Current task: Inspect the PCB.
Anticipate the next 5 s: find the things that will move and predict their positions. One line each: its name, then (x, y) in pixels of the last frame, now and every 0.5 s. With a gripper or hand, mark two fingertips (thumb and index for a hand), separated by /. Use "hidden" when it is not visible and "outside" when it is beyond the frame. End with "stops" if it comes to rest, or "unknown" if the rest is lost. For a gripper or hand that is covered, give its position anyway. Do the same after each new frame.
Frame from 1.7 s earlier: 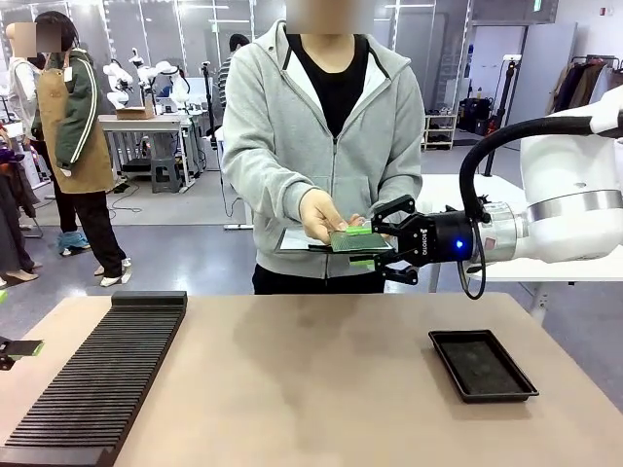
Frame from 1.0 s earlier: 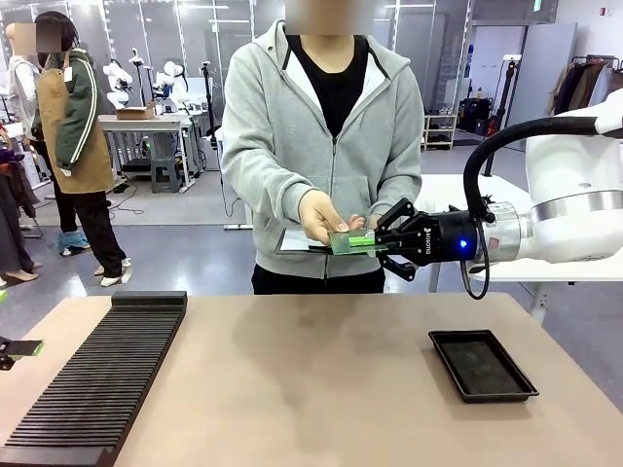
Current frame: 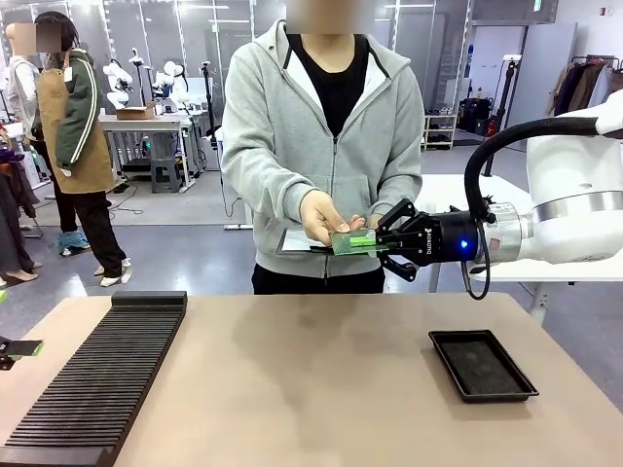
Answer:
green circuit board: (359, 241) (359, 242) (357, 241) (363, 237) (401, 240) (460, 259) (492, 288) (485, 324) (483, 335) (478, 345) (471, 352)
clipboard with paper: (334, 242) (333, 243) (331, 243) (325, 241) (319, 237) (320, 234) (324, 233) (326, 229) (317, 218) (314, 211) (313, 210)
hand on the left: (347, 230)/(332, 245) (346, 230)/(331, 246) (340, 213)/(330, 258) (322, 193)/(321, 261) (305, 190)/(313, 246) (307, 188)/(313, 226) (305, 197)/(306, 214) (312, 210)/(309, 217) (319, 204)/(313, 211) (318, 202)/(309, 207) (316, 201)/(306, 206)
hand on the right: (374, 225)/(355, 219) (373, 225)/(355, 220) (370, 225)/(352, 232) (362, 223)/(346, 241) (353, 220)/(341, 238) (356, 222)/(345, 239) (363, 222)/(350, 238) (365, 219)/(349, 233) (359, 211)/(340, 222) (357, 205)/(334, 216) (358, 203)/(334, 215)
robot's right gripper: (350, 245)/(350, 243) (350, 246)/(350, 244) (350, 246)/(350, 245) (353, 237)/(352, 236) (393, 245)/(392, 244) (460, 271)/(459, 270) (492, 297)/(491, 296) (481, 338)/(480, 337) (479, 344)/(478, 344) (478, 354)/(477, 353) (466, 362)/(465, 361)

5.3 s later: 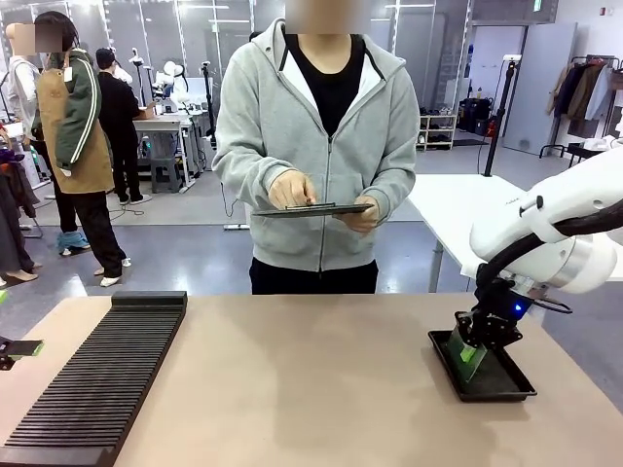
green circuit board: (468, 352) (470, 358) (473, 360) (476, 363) stops
clipboard with paper: (312, 210) (298, 208) (304, 210) (311, 211) (313, 213) (313, 214) (313, 216) (312, 216) (305, 215) stops
red pen: hidden (285, 177) (294, 175) (302, 172) (300, 171) (290, 171) (280, 170) (283, 170) (279, 173) (289, 186) hidden
hand on the left: (314, 200)/(305, 206) (291, 175)/(287, 188) (298, 170)/(297, 182) (305, 165)/(307, 176) (302, 163)/(304, 174) (293, 163)/(294, 174) (283, 163)/(284, 174) (285, 162)/(286, 174) (283, 168)/(282, 183) (298, 191)/(290, 199) (304, 205)/(295, 210)
hand on the right: (358, 202)/(335, 216) (350, 202)/(328, 216) (351, 204)/(329, 216) (352, 206)/(330, 217) (352, 207)/(331, 218) (352, 207)/(332, 219) (352, 208)/(332, 220) (351, 208)/(331, 220) (348, 207)/(328, 219) (346, 200)/(324, 216) (345, 199)/(323, 217)
robot's right gripper: (471, 361)/(460, 359) (487, 358)/(455, 349) (498, 352)/(459, 344) (507, 346)/(461, 340) stops

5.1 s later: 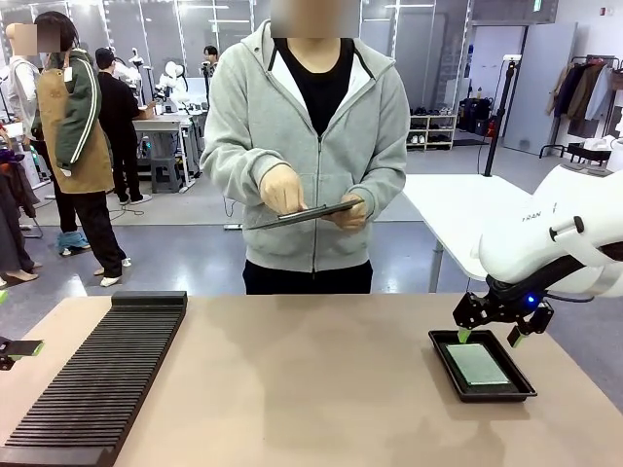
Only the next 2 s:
hand on the left: (305, 207)/(295, 212) (290, 207)/(282, 213) (276, 206)/(269, 215) (261, 205)/(256, 216) (267, 205)/(268, 217)

